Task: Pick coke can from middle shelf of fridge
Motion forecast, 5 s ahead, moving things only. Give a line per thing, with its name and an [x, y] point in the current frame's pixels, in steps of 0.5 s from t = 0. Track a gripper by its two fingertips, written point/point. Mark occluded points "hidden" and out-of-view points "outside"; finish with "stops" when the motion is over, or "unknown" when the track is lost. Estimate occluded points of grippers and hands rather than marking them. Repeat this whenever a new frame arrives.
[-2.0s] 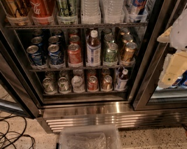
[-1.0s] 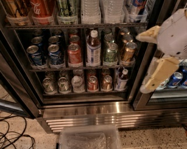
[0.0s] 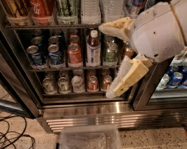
robot gripper: [100, 28]/[108, 96] [97, 27]/[102, 92] [91, 28]/[88, 80] [88, 35]/[80, 80] [85, 43]/[73, 85] [78, 51]/[61, 94] [70, 58]/[50, 100] [69, 58]/[48, 100] [69, 58]/[47, 100] [71, 61]/[46, 99] [76, 59]/[47, 93]

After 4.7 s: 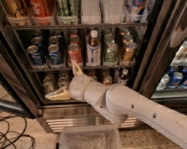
robot gripper: [72, 60]/[46, 97] [77, 58]/[48, 91] [71, 60]/[40, 91] [69, 61]/[34, 88] [71, 60]/[35, 85] [74, 60]/[38, 82] [79, 61]/[43, 79] [83, 62]/[47, 76] [82, 62]/[51, 73] [82, 61]/[54, 70] [80, 60]/[55, 66]

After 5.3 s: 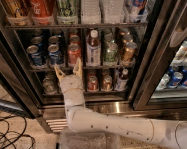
robot gripper: [79, 58]/[56, 64] [78, 56]/[56, 62] [79, 55]/[56, 60] [83, 58]/[60, 61] [85, 59]/[62, 62] [82, 59]/[60, 63] [80, 59]/[57, 64] [79, 59]/[56, 64] [80, 56]/[60, 60] [81, 55]/[63, 57] [82, 54]/[64, 56]

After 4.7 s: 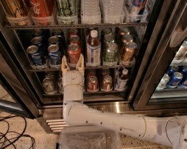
red coke can: [75, 54] [75, 54] [75, 54] [75, 54] [75, 54] [75, 54] [75, 54] [70, 56] [63, 58] [64, 59] [82, 54]
robot gripper: [82, 54]/[64, 56] [82, 54]/[64, 56] [82, 54]/[64, 55] [82, 53]/[65, 55] [83, 51]/[66, 52] [83, 49]/[66, 52] [82, 49]/[66, 54] [77, 49]/[61, 56] [70, 49]/[53, 61] [70, 49]/[52, 64] [89, 44]/[71, 60]

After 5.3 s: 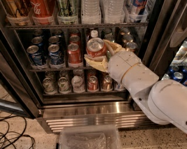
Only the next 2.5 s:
red coke can: [96, 50] [97, 52] [94, 55] [97, 58] [100, 62] [103, 64]
robot gripper: [103, 40]/[85, 57] [104, 42]/[86, 62] [100, 44]/[83, 64] [101, 45]/[86, 69] [102, 46]/[88, 75] [103, 47]/[90, 79]

